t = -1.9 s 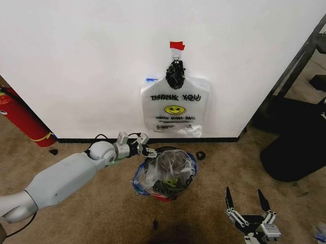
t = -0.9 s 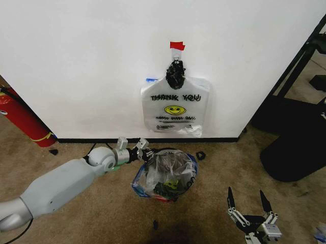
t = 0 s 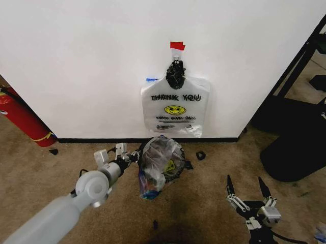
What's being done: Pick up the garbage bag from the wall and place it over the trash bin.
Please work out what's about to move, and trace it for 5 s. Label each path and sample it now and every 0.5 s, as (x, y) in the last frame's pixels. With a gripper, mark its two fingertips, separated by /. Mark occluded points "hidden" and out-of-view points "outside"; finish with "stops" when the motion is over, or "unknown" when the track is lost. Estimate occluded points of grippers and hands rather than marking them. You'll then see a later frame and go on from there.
translucent smiley plastic bag: (160, 166) (160, 169) (162, 172) (161, 173) (161, 173) (161, 173) (161, 173) (161, 173) (161, 173) (162, 172) (162, 169)
robot's left gripper: (141, 149)/(141, 149) (138, 157)/(138, 157) (139, 162)/(140, 161) (130, 153)/(141, 149) (125, 138)/(145, 140) (128, 135)/(150, 141) (130, 138)/(152, 144) (132, 141)/(153, 146) (132, 143)/(153, 148) stops
robot's right gripper: (257, 179)/(230, 178) (252, 174)/(226, 174) (251, 170)/(225, 171) (250, 163)/(224, 164) (232, 155)/(210, 159) (217, 151)/(199, 154) (195, 158)/(178, 156) (195, 165)/(177, 161) (187, 165)/(172, 161) (183, 167)/(174, 165) (178, 166)/(178, 166)

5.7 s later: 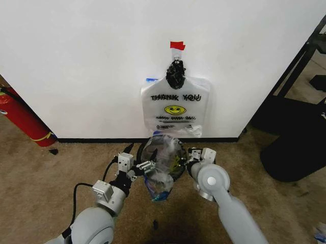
robot's left gripper: (134, 144)/(156, 150) (144, 149)/(166, 157) (142, 157)/(162, 164) (142, 158)/(159, 163) (143, 160)/(158, 164) (143, 162)/(153, 164) (144, 162)/(144, 162) (146, 155)/(146, 155) (147, 155)/(148, 155) (144, 154)/(155, 160) (147, 157)/(149, 158)
robot's right gripper: (181, 160)/(181, 160) (186, 156)/(185, 156) (187, 158)/(187, 158) (186, 158)/(186, 158) (185, 158)/(185, 158) (183, 158)/(183, 158) (182, 157)/(182, 157) (183, 157)/(183, 157) stops

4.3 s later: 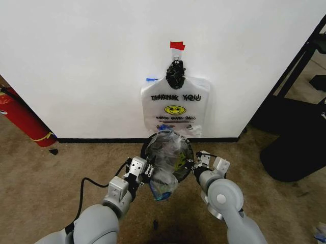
black and red trash bin: (167, 157) (167, 157) (167, 157) (166, 157) (166, 157) (165, 157) (164, 157) (166, 156) (167, 155) (168, 156) (176, 158)
robot's left gripper: (148, 154)/(155, 157) (145, 155)/(152, 159) (143, 158)/(146, 159) (146, 160)/(147, 160) (140, 157)/(152, 163) (144, 159)/(149, 161) (144, 158)/(144, 158) (140, 145)/(140, 145) (127, 147)/(127, 147) (131, 151)/(131, 151) (122, 145)/(131, 146)
robot's right gripper: (186, 158)/(186, 158) (186, 158)/(186, 158) (186, 157)/(186, 157) (186, 157)/(186, 157) (185, 157)/(185, 157) (185, 156)/(185, 156) (185, 156)/(185, 156) (187, 156)/(187, 156) (186, 156)/(186, 156) (187, 159)/(187, 159) (197, 160)/(197, 160)

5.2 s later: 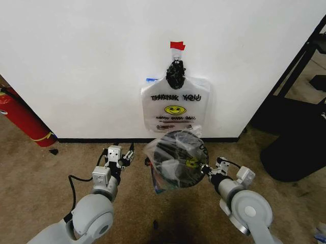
translucent smiley plastic bag: (176, 159) (182, 163) (182, 162) (181, 164) (179, 164) (178, 164) (177, 164) (177, 160) (187, 152) (197, 147) (197, 146)
black and red trash bin: (180, 159) (186, 162) (187, 163) (185, 164) (183, 164) (183, 164) (182, 164) (183, 160) (190, 152) (197, 147) (197, 146)
robot's left gripper: (119, 141)/(133, 143) (127, 133)/(147, 133) (142, 128)/(158, 128) (156, 132)/(165, 134) (157, 138)/(159, 138) (158, 137)/(158, 137) (154, 137)/(154, 137) (143, 133)/(152, 135) (132, 137)/(145, 131) (150, 164)/(164, 162) (162, 169)/(176, 171)
robot's right gripper: (199, 162)/(199, 162) (206, 156)/(206, 156) (206, 151)/(206, 151) (203, 151)/(203, 151) (202, 150)/(202, 150) (202, 150)/(202, 150) (201, 150)/(201, 150) (203, 151)/(203, 151) (216, 156)/(216, 156) (219, 154)/(219, 154) (219, 152)/(219, 152)

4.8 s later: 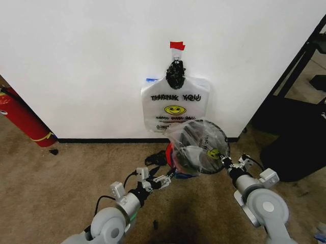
translucent smiley plastic bag: (197, 148) (196, 144) (196, 146) (195, 146) (195, 147) (197, 148) (199, 150) (201, 153) stops
black and red trash bin: (198, 148) (196, 144) (195, 145) (195, 146) (197, 147) (201, 148) (202, 150) (203, 153) stops
robot's left gripper: (160, 168)/(175, 168) (167, 171)/(179, 173) (175, 170)/(177, 171) (173, 170)/(174, 170) (162, 178)/(167, 179) (150, 165)/(161, 169) (163, 157)/(164, 157) (185, 161)/(185, 161) (200, 156)/(200, 156) (199, 163)/(199, 163) (197, 161)/(197, 161)
robot's right gripper: (220, 154)/(220, 154) (218, 151)/(218, 151) (218, 153)/(218, 153) (216, 152)/(216, 152) (219, 153)/(219, 152) (220, 154)/(220, 154) (226, 152)/(226, 152) (224, 153)/(224, 152) (225, 152)/(225, 152) (227, 152)/(226, 152) (227, 150)/(227, 150)

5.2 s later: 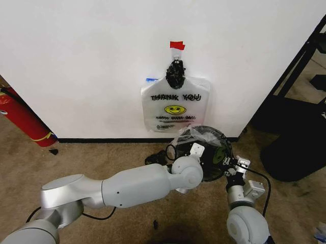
robot's left gripper: (196, 159)/(196, 159) (197, 159)/(197, 159) (198, 158)/(198, 158) (198, 158)/(198, 158) (197, 158)/(197, 158) (201, 158)/(201, 158) (205, 152)/(205, 152) (203, 140)/(203, 140) (205, 138)/(205, 138) (203, 137)/(203, 137) (202, 141)/(202, 142)
robot's right gripper: (227, 150)/(227, 150) (225, 149)/(225, 149) (225, 149)/(225, 149) (222, 151)/(221, 151) (221, 151)/(221, 151) (224, 155)/(224, 155) (225, 156)/(224, 156) (224, 155)/(224, 155) stops

